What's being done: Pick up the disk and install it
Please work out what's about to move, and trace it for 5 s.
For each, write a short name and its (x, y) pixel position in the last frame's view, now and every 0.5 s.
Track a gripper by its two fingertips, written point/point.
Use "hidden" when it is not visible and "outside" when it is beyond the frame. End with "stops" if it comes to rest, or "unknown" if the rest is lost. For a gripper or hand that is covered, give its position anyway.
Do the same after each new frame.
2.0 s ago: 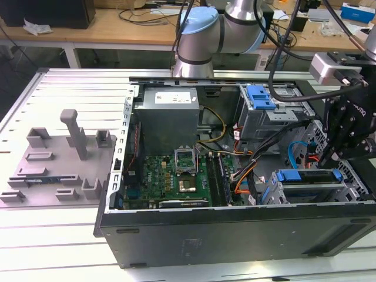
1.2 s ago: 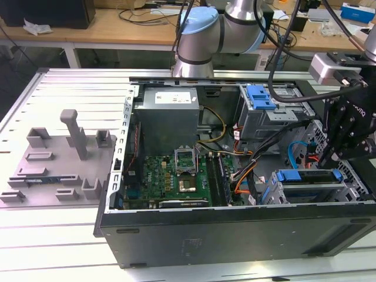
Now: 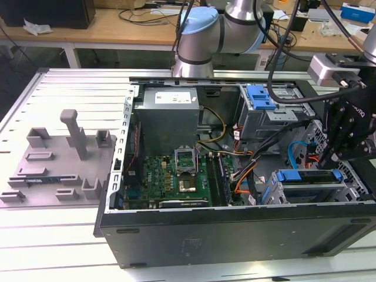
gripper: (327, 162)/(328, 165) (326, 162)/(328, 165) (326, 162)/(328, 165) (326, 163)/(328, 166) (326, 164)/(327, 167) (325, 166)/(327, 169) (324, 167)/(326, 170) (324, 168)/(325, 171) (323, 168)/(325, 171) (323, 169)/(325, 172) (321, 166)/(327, 176)

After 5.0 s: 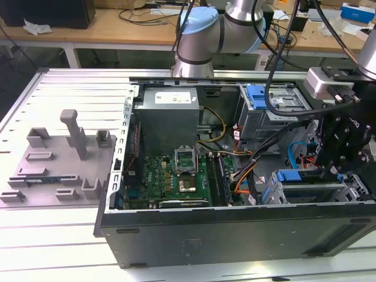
gripper: (321, 166)/(327, 176) (326, 150)/(339, 171) (328, 143)/(344, 168) (328, 143)/(344, 168) (328, 143)/(344, 168) (328, 143)/(344, 168) (325, 139)/(341, 163) (322, 136)/(340, 155) (320, 138)/(331, 149) (316, 138)/(325, 147) (312, 139)/(321, 148)

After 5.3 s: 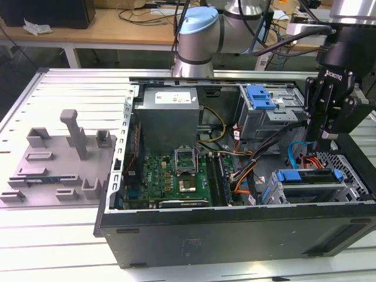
gripper: (311, 141)/(320, 150) (311, 142)/(319, 151) (312, 143)/(320, 152) (312, 145)/(318, 151) (312, 145)/(317, 151) (311, 145)/(317, 151) (313, 147)/(315, 149) (313, 147)/(315, 149) (315, 149)/(317, 151) (316, 152)/(318, 154) (315, 153)/(317, 156)

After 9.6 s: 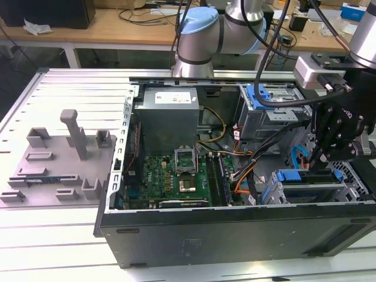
gripper: (316, 162)/(317, 165) (316, 163)/(317, 166) (316, 163)/(317, 166) (316, 164)/(317, 167) (315, 164)/(317, 167) (315, 165)/(316, 168) (315, 166)/(316, 168) (314, 166)/(316, 169) (313, 168)/(315, 170) (311, 163)/(317, 174) (315, 151)/(325, 168)

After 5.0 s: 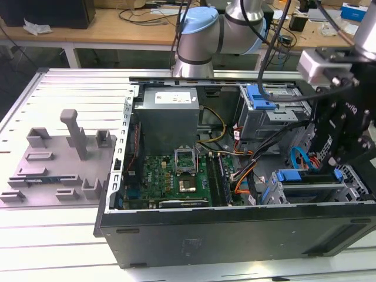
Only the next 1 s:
gripper: (315, 151)/(325, 168) (318, 142)/(327, 157) (322, 149)/(323, 150)

